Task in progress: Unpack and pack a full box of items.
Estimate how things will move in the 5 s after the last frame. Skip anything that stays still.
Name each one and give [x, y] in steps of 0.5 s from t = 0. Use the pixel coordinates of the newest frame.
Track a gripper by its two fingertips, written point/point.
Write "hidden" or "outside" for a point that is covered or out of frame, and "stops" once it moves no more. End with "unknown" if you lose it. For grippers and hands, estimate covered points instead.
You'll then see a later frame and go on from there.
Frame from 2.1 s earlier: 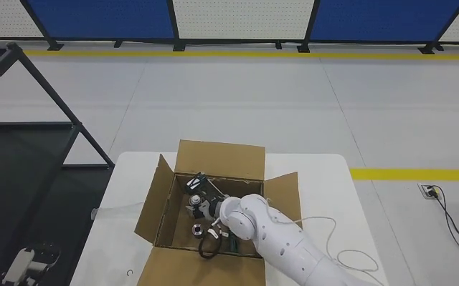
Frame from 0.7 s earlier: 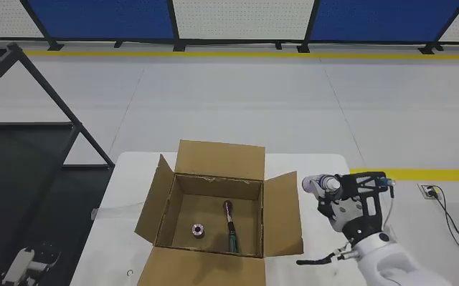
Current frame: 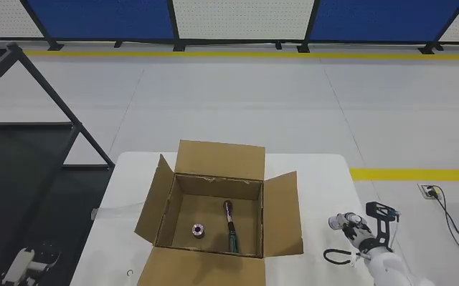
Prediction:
robot's right gripper: [342, 216]/[352, 219] [340, 213]/[350, 217] [329, 213]/[359, 223] [313, 196]/[362, 198] [228, 192]/[274, 163] [179, 208]/[214, 175] [181, 215]/[213, 181] [186, 230]/[216, 200] [187, 237]/[210, 213] [193, 235]/[206, 222] [193, 220]/[200, 214]

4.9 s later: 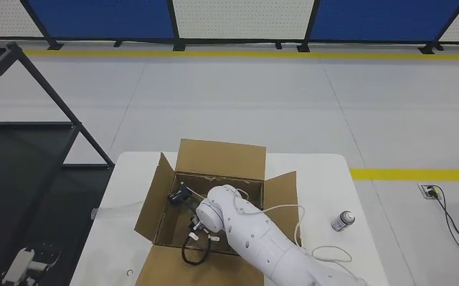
silver metal socket: hidden hidden hidden hidden hidden [321, 212] [318, 233] [313, 236] stops
robot's right gripper: [194, 224]/[201, 218] [190, 210]/[197, 204] [209, 213]/[218, 206] [209, 205]/[218, 199] [286, 185]/[298, 181] [323, 216]/[334, 215] [312, 233]/[322, 233] [308, 233]/[317, 234] [306, 233]/[319, 235] [304, 226]/[329, 230] [305, 187]/[357, 187]

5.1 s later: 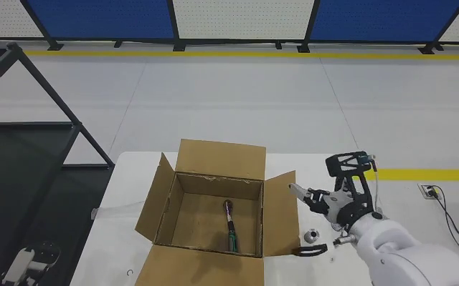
green-handled ratchet wrench: [231, 227] [231, 227] [231, 227] [231, 227] [231, 227] [229, 226] [228, 226] [235, 221] [253, 211] [284, 208] [324, 221]
robot's right gripper: [289, 186]/[341, 179] [198, 210]/[246, 180] [192, 213]/[239, 182] [202, 219]/[241, 197] [218, 226]/[240, 216] [224, 225]/[240, 218] [232, 223]/[232, 222] [217, 217]/[218, 217] [217, 200]/[218, 200] [288, 194]/[289, 194] [331, 207]/[332, 207]

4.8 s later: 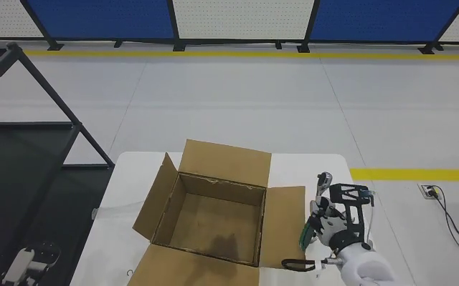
green-handled ratchet wrench: [314, 212] [339, 235] [325, 257] stops
robot's right gripper: [314, 202]/[315, 202] [338, 225]/[339, 225] [321, 259]/[322, 259] [330, 259]/[331, 260] [331, 256]/[332, 256] [320, 249]/[341, 257] [309, 231]/[333, 235] [278, 232]/[292, 228] [282, 218]/[283, 218] [284, 206]/[284, 206] [286, 207]/[289, 207]

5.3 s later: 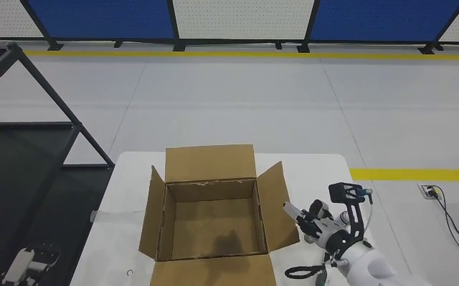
green-handled ratchet wrench: [326, 260] [326, 260] [326, 260] [326, 260] [326, 260] [326, 260] [327, 260] [328, 261] [330, 261] [343, 256] [340, 240]
robot's left gripper: [48, 244]/[26, 253] [48, 244]/[26, 253] [48, 244]/[26, 253] [48, 244]/[26, 253] [48, 244]/[26, 253] [18, 242]/outside stops
robot's right gripper: [284, 205]/[315, 207] [304, 204]/[348, 208] [313, 202]/[355, 208] [347, 240]/[395, 245] [340, 255]/[387, 260] [322, 258]/[370, 259] [324, 257]/[353, 259] [321, 255]/[342, 257] [328, 257]/[333, 257] [342, 248]/[342, 248] [332, 223]/[333, 223]

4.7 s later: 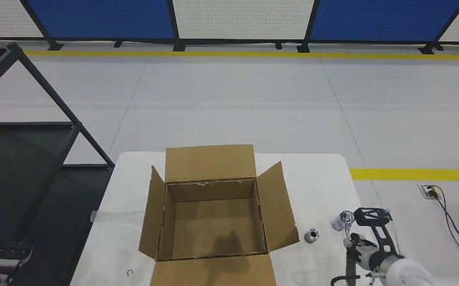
green-handled ratchet wrench: [350, 252] [334, 231] [291, 224] [248, 216] [214, 211] [211, 212] hidden hidden [225, 223] stops
robot's right gripper: [347, 241]/[348, 241] [329, 220]/[330, 220] [322, 205]/[323, 205] [251, 188]/[252, 188] [210, 204]/[210, 203] [205, 208]/[206, 208] [215, 213]/[215, 212] [220, 216]/[221, 215] [210, 220]/[222, 205] [199, 217]/[212, 200] [217, 210]/[245, 183]

